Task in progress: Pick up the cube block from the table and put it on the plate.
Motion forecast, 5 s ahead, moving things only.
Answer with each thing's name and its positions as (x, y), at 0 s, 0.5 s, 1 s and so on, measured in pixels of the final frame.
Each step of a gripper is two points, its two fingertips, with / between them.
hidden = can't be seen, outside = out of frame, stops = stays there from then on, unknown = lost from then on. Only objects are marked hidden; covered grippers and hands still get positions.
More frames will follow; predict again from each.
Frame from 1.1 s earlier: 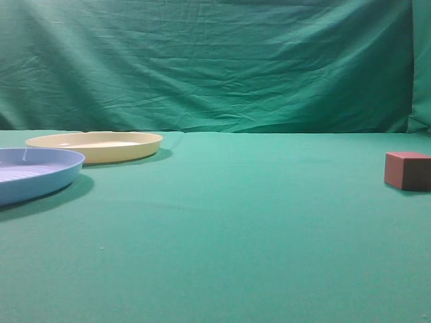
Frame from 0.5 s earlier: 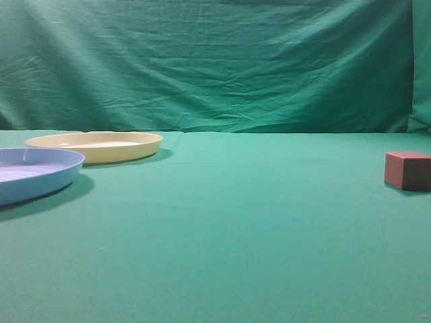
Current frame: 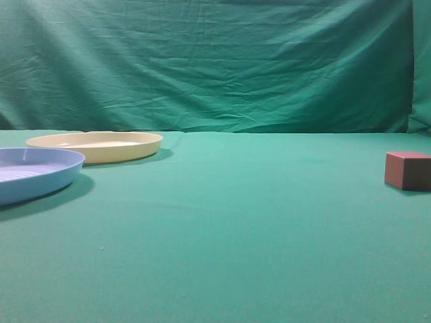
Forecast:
red-brown cube block: (408, 171) (408, 171) (408, 171) (408, 171) (408, 171) (397, 160) (248, 106) (136, 112) (106, 140) stops
robot's right gripper: outside outside outside outside (393, 138)/outside (398, 183)/(417, 180) (237, 79)/(252, 78) (102, 126)/(117, 123) (101, 110)/(138, 104) outside outside

